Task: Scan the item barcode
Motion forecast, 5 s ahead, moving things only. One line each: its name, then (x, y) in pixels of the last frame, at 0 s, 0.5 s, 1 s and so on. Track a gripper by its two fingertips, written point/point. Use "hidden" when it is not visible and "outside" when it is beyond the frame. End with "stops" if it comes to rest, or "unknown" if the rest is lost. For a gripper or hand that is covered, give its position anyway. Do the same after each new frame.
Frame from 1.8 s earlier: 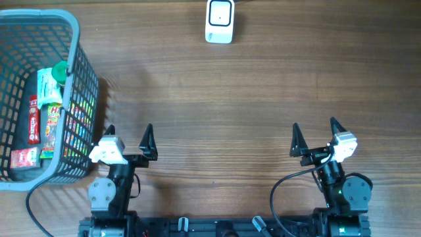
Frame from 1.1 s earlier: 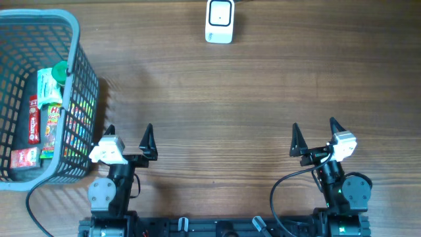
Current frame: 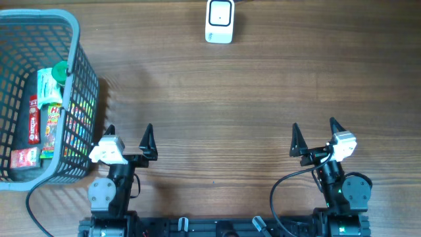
green Haribo candy bag: (64, 130) (64, 130) (64, 130) (64, 130) (64, 130) (64, 130) (64, 130) (64, 130) (64, 130) (79, 120) (116, 92)
robot's left gripper: (115, 126)/(148, 126) (115, 126)/(148, 126) (115, 126)/(148, 126) (122, 125)/(155, 127) (114, 103)/(151, 105) (105, 77)/(145, 78) (16, 74)/(51, 44) (19, 117)/(38, 82) (58, 140)/(73, 112) (67, 131)/(67, 131) (7, 86)/(7, 86)

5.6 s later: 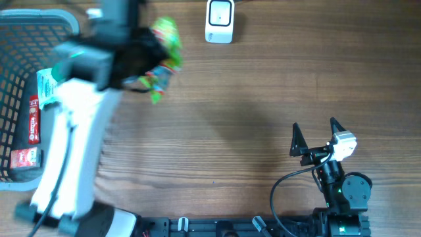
grey plastic basket: (42, 100) (42, 100) (42, 100) (42, 100) (42, 100) (42, 100) (42, 100) (43, 99) (43, 87) (42, 81) (42, 81)
green Haribo candy bag: (160, 60) (212, 105) (212, 113) stops
jar with green lid: (62, 74) (62, 74) (62, 74) (62, 74) (62, 74) (62, 74) hidden hidden (63, 58) hidden (62, 57)
light teal wipes packet: (49, 88) (49, 88) (49, 88) (49, 88) (49, 88) (49, 88) (49, 88) (50, 87) (51, 83) (49, 78) (49, 78)
red Nescafe stick sachet: (34, 119) (34, 119) (34, 119) (34, 119) (34, 119) (34, 119) hidden hidden hidden (38, 109) hidden
small red and white pack: (26, 158) (26, 158) (26, 158) (26, 158) (26, 158) (26, 158) (26, 158) (27, 157) (30, 150) (32, 145) (32, 145)
robot's left gripper: (161, 56)/(161, 56) (210, 97)/(210, 97) (191, 101)/(221, 90) (18, 64)/(44, 23) (8, 82)/(38, 56) (20, 71)/(54, 55) (46, 77)/(78, 70) (53, 74)/(84, 71) (64, 77)/(75, 76) (29, 55)/(66, 53) (41, 61)/(73, 55)

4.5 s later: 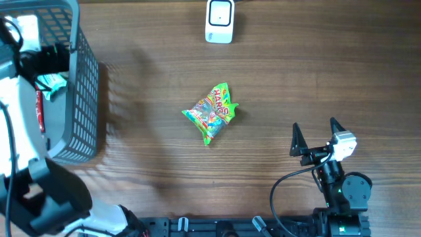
jar with green lid: hidden (62, 57) hidden (62, 56) (56, 52) (42, 32) (72, 22) (188, 68) (262, 102) (263, 107) (263, 107)
robot's left gripper: (29, 55)/(66, 53) (41, 61)/(73, 55) (45, 57)/(76, 52) (58, 61)/(76, 57) (49, 53)/(68, 49) (20, 34)/(44, 31) (58, 14)/(87, 16) (209, 47)/(228, 58) (263, 105)/(275, 118) (259, 94)/(280, 113) (255, 70)/(281, 92)

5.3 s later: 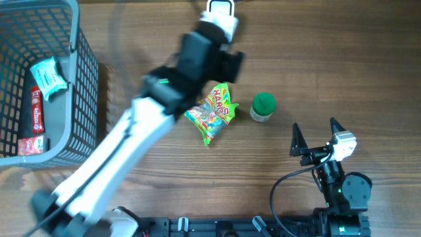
light teal wipes packet: (49, 78) (49, 78) (49, 79) (50, 79) hidden (91, 48) (138, 96) (168, 132) stops
robot's left gripper: (199, 41)/(236, 55) outside/(21, 41) (14, 89)/(42, 66) (42, 84)/(68, 67) (48, 82)/(49, 82) (22, 36)/(24, 36) (166, 114)/(167, 114) (161, 115)/(191, 112) (2, 30)/(49, 1) outside/(27, 66) (28, 112)/(57, 94)

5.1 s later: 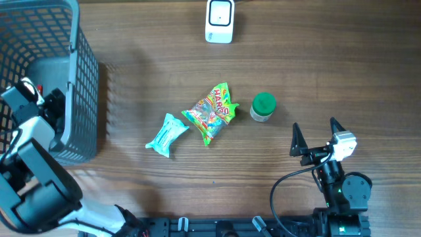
red Nescafe stick sachet: (38, 109) hidden (41, 105) (35, 84) (11, 53) (156, 25) (245, 102) (243, 118) stops
robot's left gripper: (34, 115)/(62, 98) (34, 106)/(65, 95) (42, 108)/(58, 101) (54, 100)/(54, 100) (21, 64)/(21, 64) (158, 39)/(158, 39) (243, 105)/(243, 105) (238, 119)/(257, 117) (205, 76)/(237, 73) outside/(24, 27) (29, 138)/(40, 106)

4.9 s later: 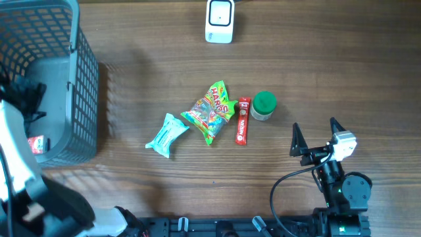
small red and white pack: (32, 145) hidden hidden hidden hidden (197, 91) hidden (243, 140) stops
robot's left gripper: (23, 127)/(37, 94) (33, 156)/(34, 125) (40, 157)/(38, 127) (36, 145)/(36, 139) (55, 52)/(58, 44) (206, 103)/(214, 100) (249, 138)/(259, 138) (239, 141)/(259, 142) (213, 95)/(247, 91) outside outside
robot's right gripper: (296, 124)/(330, 119) (296, 124)/(330, 119) (296, 124)/(330, 119) (296, 124)/(330, 119) (296, 124)/(330, 119) (296, 124)/(330, 119) (296, 124)/(330, 119) (296, 124)/(330, 119) (296, 124)/(330, 119) (294, 124)/(323, 120) (294, 123)/(315, 124)

